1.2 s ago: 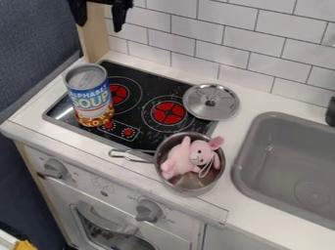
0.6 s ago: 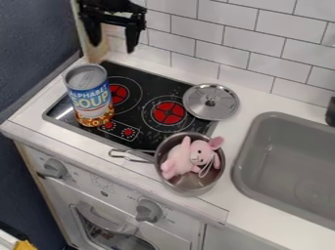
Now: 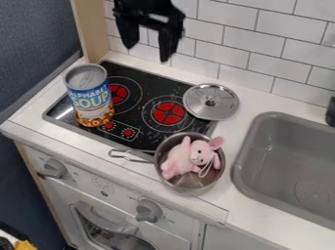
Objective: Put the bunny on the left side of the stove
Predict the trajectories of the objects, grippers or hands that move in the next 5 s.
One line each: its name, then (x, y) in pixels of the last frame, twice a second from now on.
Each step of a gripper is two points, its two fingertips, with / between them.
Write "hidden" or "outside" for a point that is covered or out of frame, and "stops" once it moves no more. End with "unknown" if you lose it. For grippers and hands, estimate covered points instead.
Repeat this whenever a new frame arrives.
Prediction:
pink plush bunny: (191, 157) (191, 157) (191, 157) (191, 157) (191, 147) (186, 118) (181, 89) (169, 56) (118, 31) (81, 38) (70, 59)
black robot gripper: (129, 49)/(164, 62) (135, 102)/(167, 121) (146, 134)/(175, 160) (161, 154)/(188, 181) (168, 145)/(193, 170) (165, 118)/(186, 138) (161, 91)/(178, 106) (150, 62)/(164, 71) (98, 38)/(114, 46) (64, 44)/(81, 50) (52, 64)/(69, 69)

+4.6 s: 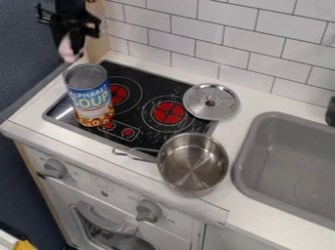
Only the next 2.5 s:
pink plush bunny: (76, 42) (68, 63) (65, 77) (64, 85) (62, 85) (60, 85)
black robot gripper: (60, 49)/(76, 55) (51, 68)/(67, 72) (49, 83)/(66, 88) (47, 93)/(70, 96) (42, 96)/(76, 98) (36, 76)/(72, 78)

